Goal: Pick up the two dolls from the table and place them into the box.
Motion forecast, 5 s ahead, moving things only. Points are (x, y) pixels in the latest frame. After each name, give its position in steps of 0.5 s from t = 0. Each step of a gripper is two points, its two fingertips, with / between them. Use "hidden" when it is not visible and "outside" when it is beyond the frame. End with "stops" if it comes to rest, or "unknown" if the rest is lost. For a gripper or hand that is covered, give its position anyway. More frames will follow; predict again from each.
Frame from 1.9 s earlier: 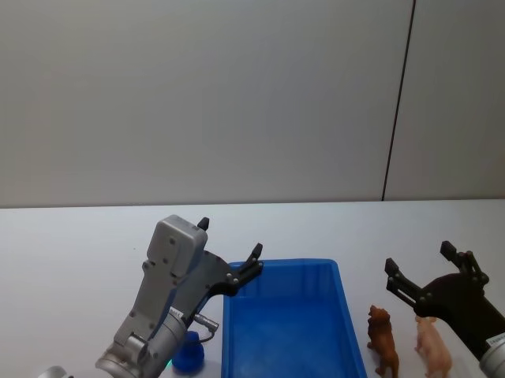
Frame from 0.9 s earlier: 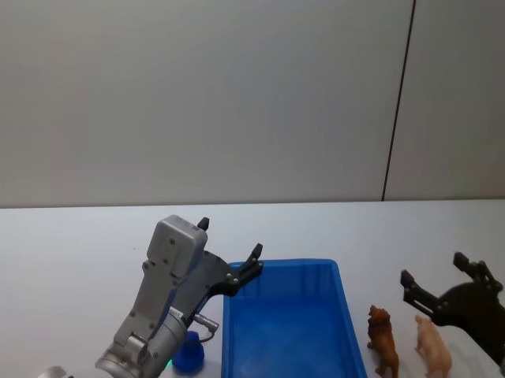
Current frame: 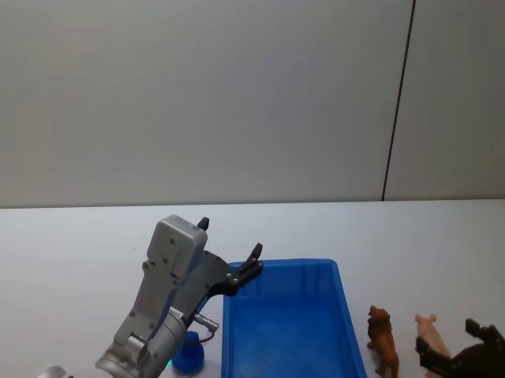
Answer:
pink toy pig: (433, 347) (431, 343) (429, 339) (422, 313) (403, 285) (341, 313) (290, 348) (270, 376) stops
right gripper: (420, 340)/(469, 322) (420, 343)/(458, 330) (420, 347)/(447, 337) (414, 323)/(438, 314) (394, 288)/(420, 278) (336, 283)/(363, 269) (299, 283)/(333, 263) (314, 292)/(358, 268) (348, 309)/(393, 287) (365, 336)/(411, 318) (373, 344)/(411, 329)

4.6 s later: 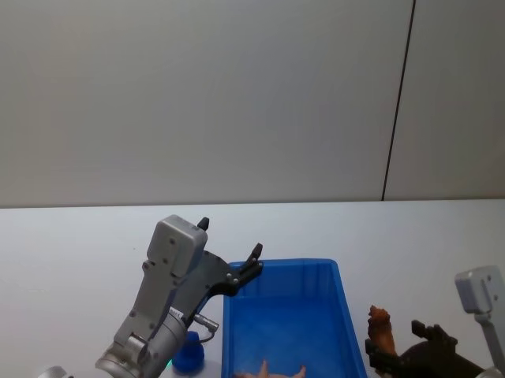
brown toy lion: (383, 341) (383, 338) (384, 334) (385, 314) (377, 292) (357, 304) (336, 315) (324, 322) stops
left gripper: (206, 219)/(260, 245) (206, 219)/(260, 245) (206, 219)/(260, 245) (206, 219)/(260, 245) (206, 219)/(260, 245) (206, 219)/(260, 245) (206, 219)/(260, 245) (205, 220)/(259, 246) (203, 221)/(257, 247) (187, 241)/(239, 267) (167, 265)/(217, 293)
right gripper: (368, 342)/(415, 324) (374, 345)/(410, 331) (380, 348)/(406, 338) (383, 332)/(403, 324) (373, 303)/(395, 293) (347, 298)/(377, 283) (322, 293)/(359, 273) (321, 290)/(363, 267) (355, 291)/(400, 268) (365, 291)/(410, 269) (368, 291)/(414, 269)

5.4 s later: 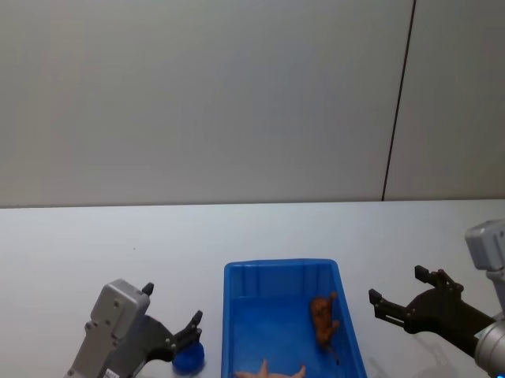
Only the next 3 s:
blue rounded toy: (188, 353) (188, 353) (188, 353) (189, 351) (205, 351) (232, 352) (253, 353)
left gripper: (151, 284)/(200, 313) (158, 304)/(205, 330) (165, 324)/(210, 347) (175, 333)/(210, 351) (195, 311)/(226, 329) (223, 273)/(257, 296) (245, 243)/(281, 270)

